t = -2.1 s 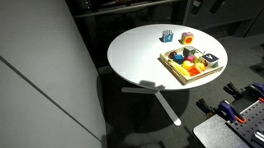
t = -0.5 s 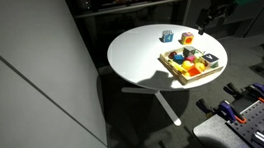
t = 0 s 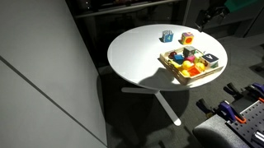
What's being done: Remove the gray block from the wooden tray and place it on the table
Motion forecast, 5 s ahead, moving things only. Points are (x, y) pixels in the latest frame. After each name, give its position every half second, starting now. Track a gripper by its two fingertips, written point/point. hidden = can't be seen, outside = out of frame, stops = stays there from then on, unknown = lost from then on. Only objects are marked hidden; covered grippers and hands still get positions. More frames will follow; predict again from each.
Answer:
black robot gripper: (200, 31)/(219, 25) (202, 33)/(221, 26) (201, 35)/(219, 29) (195, 38)/(212, 32) (191, 41)/(205, 37) (188, 45)/(200, 41) (185, 49)/(195, 46) (189, 45)/(196, 44) (193, 42)/(196, 43) (195, 38)/(199, 40) (192, 44)/(203, 41)

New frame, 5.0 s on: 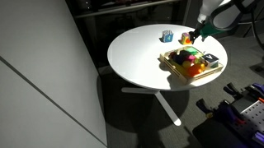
black and white soft letter cube: (210, 61) (210, 61) (210, 61) (210, 61) (210, 61) (210, 61) (210, 62) (208, 61) (210, 58) (212, 54) (222, 42)
black robot gripper: (192, 44)/(203, 41) (198, 51)/(213, 46) (207, 54)/(224, 48) (210, 56)/(226, 51) (208, 57)/(225, 52) (208, 59)/(221, 55) (207, 61)/(215, 58) (207, 60)/(211, 58) (209, 55)/(213, 53) (211, 50)/(215, 48) (218, 39)/(222, 38)

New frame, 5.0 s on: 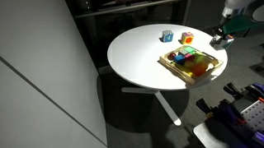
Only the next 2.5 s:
black and white soft letter cube: (222, 42) (224, 47) (231, 51) (212, 101) hidden hidden
black robot gripper: (218, 39)/(222, 38) (220, 33)/(228, 35) (217, 37)/(232, 34) (210, 38)/(228, 35) (208, 39)/(225, 36) (206, 41)/(224, 37)

